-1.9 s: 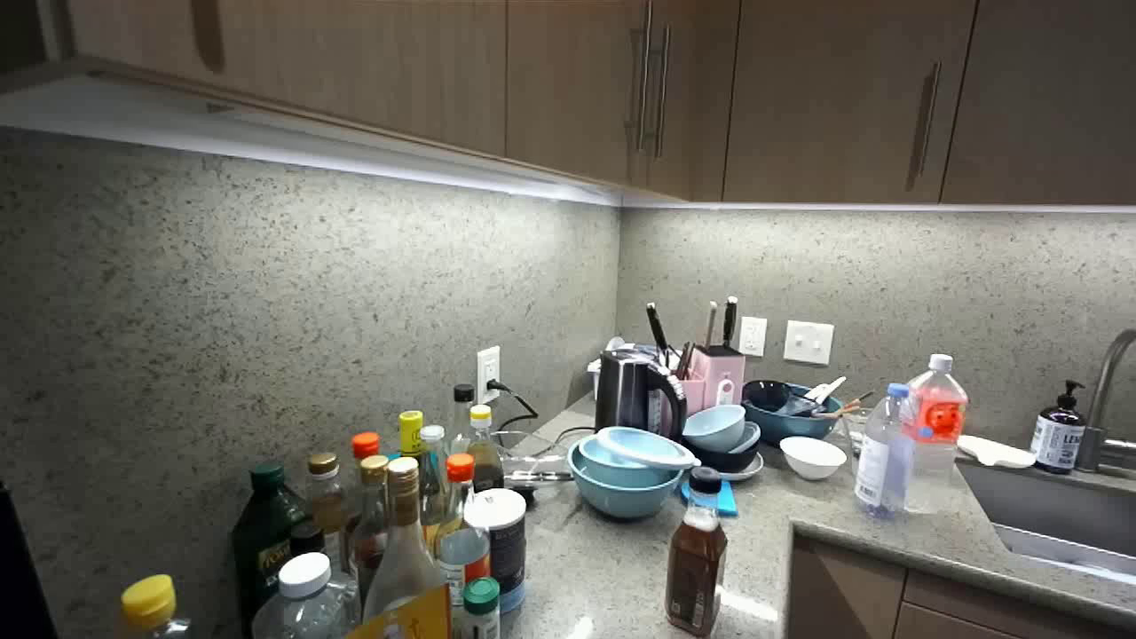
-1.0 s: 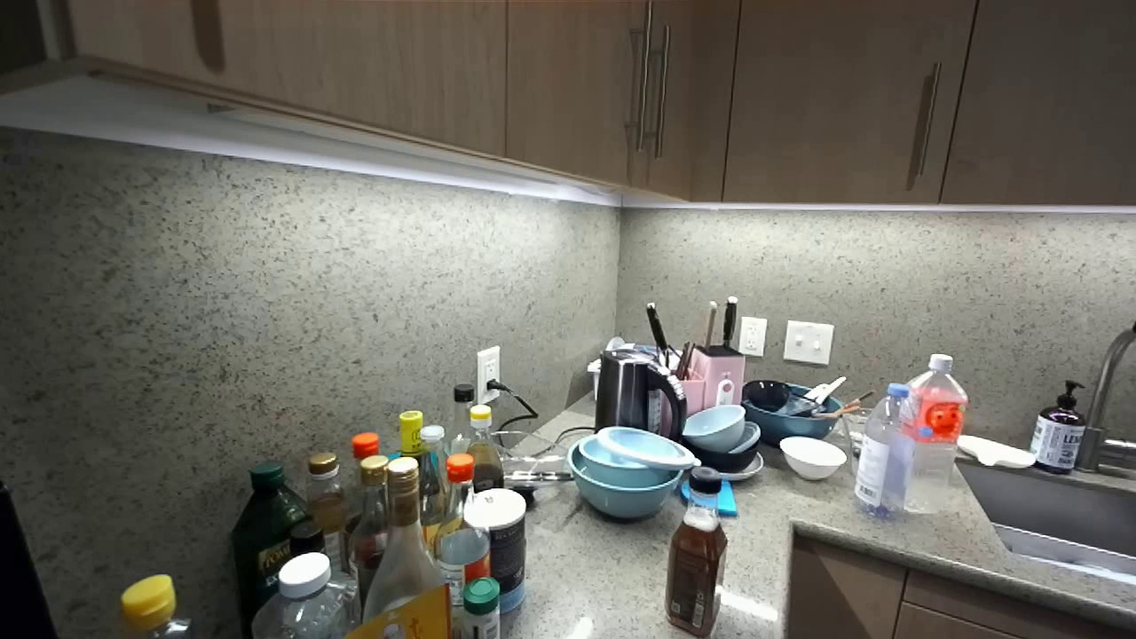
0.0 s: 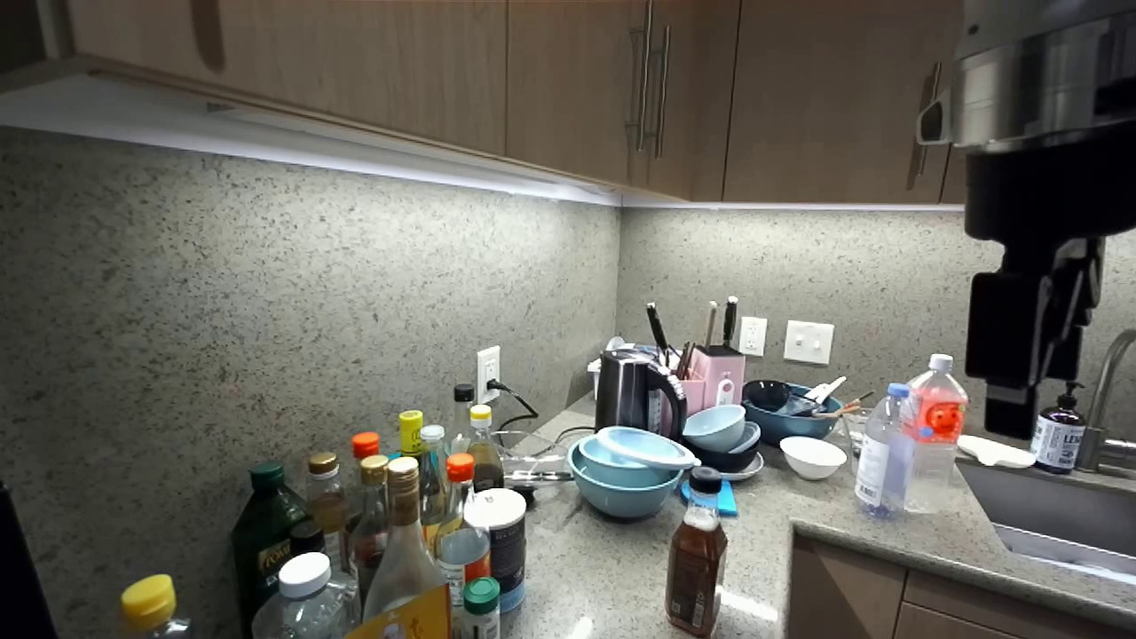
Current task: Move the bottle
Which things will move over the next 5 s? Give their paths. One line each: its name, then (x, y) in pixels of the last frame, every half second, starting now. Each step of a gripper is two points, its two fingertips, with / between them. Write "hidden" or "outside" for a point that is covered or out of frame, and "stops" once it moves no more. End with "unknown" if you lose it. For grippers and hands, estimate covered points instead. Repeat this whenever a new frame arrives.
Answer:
gripper: (1055, 377)/(1010, 430) (1022, 380)/(976, 430) (904, 423)/(856, 468) (868, 441)/(824, 485) (848, 441)/(803, 483) (777, 450)/(730, 485) (747, 466)/(704, 499) (743, 468)/(700, 500) (725, 462)/(682, 490) (736, 444)/(691, 466) (737, 468)/(692, 492)

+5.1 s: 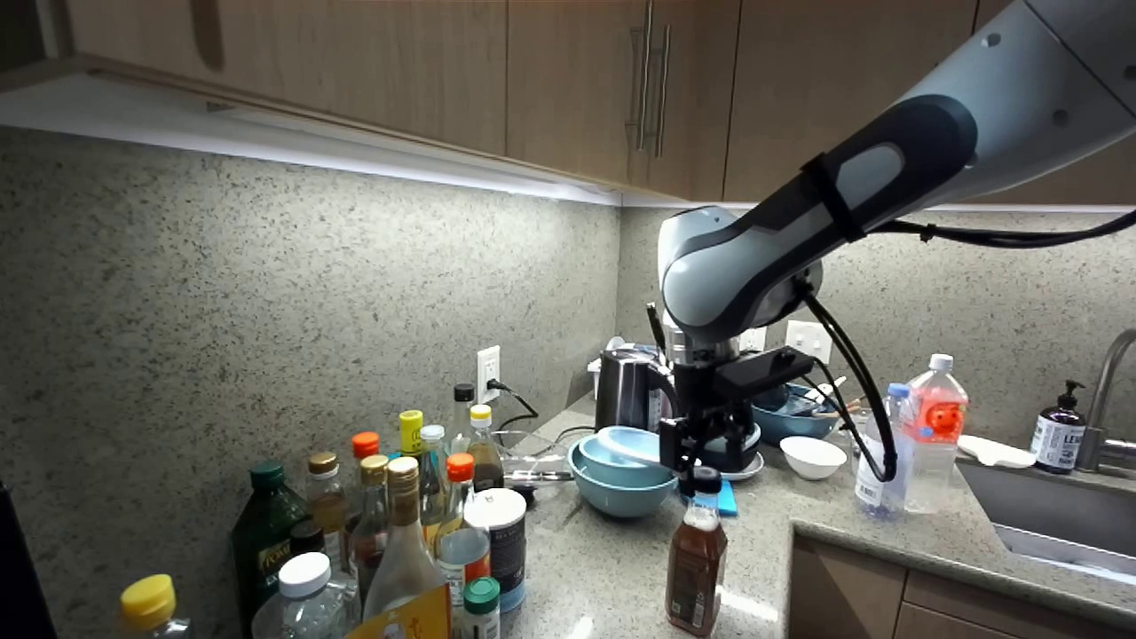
brown tea bottle with black cap: (698, 561) (698, 561) (698, 561) (698, 561) (697, 559) (683, 561) (669, 559) (696, 579) (706, 593) (681, 613) (657, 618)
gripper: (734, 470)/(689, 494) (728, 473)/(683, 497) (730, 475)/(685, 500) (727, 478)/(687, 500) (717, 489)/(695, 501) (706, 490)/(684, 502) (693, 487)/(671, 500) (717, 505)/(694, 520) (724, 518)/(702, 535) (701, 536)/(681, 556) (690, 547)/(670, 569)

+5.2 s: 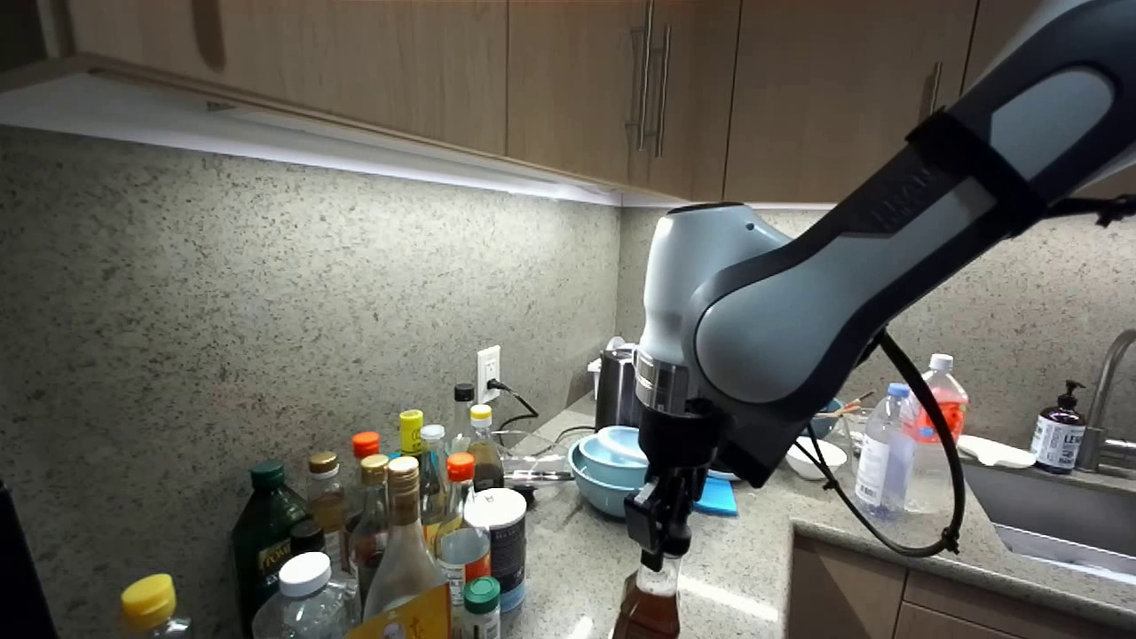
brown tea bottle with black cap: (648, 619) (647, 618) (682, 621) (690, 632) (694, 637) (693, 637) (684, 637) (673, 637) (662, 637) stops
gripper: (672, 543)/(652, 565) (674, 524)/(654, 547) (703, 521)/(685, 549) (708, 540)/(691, 574) (709, 556)/(694, 593) (700, 592)/(681, 629) (699, 609)/outside (693, 599)/(672, 631) (679, 572)/(657, 599) (675, 544)/(639, 582) (678, 530)/(632, 580)

